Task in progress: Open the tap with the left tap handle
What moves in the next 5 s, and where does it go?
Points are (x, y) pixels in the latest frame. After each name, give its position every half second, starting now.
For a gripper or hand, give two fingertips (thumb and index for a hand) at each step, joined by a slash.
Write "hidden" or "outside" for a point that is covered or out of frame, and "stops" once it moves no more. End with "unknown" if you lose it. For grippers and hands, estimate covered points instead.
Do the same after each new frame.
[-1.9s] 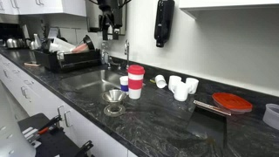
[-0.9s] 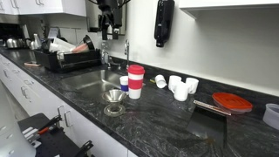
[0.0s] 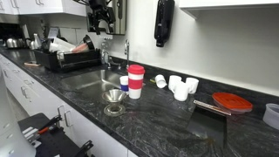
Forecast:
gripper: (112, 33)/(100, 35) (111, 33)/(98, 35) (107, 39)/(95, 38) (107, 39)/(95, 38) (103, 42)/(92, 40) (103, 50)/(94, 47) (104, 51)/(96, 48) (105, 54)/(99, 50) (107, 59)/(104, 53) (107, 59)/(105, 53) (109, 61)/(107, 55)

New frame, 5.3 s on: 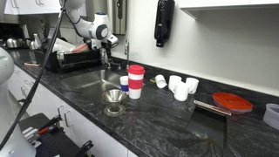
gripper: (110, 61)/(109, 55) (113, 62)/(112, 56) (113, 64)/(112, 58) (113, 64)/(112, 58) (112, 66)/(112, 60) (112, 68)/(113, 61) (113, 68)/(114, 61) (111, 68)/(113, 60) (112, 68)/(114, 61) (114, 68)/(115, 61) (114, 67)/(114, 64)

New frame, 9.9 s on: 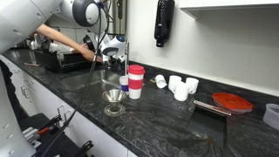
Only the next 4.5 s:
human hand: (102, 59)/(105, 62) (106, 62)/(107, 65) (69, 46)/(77, 49) outside outside outside outside outside outside outside

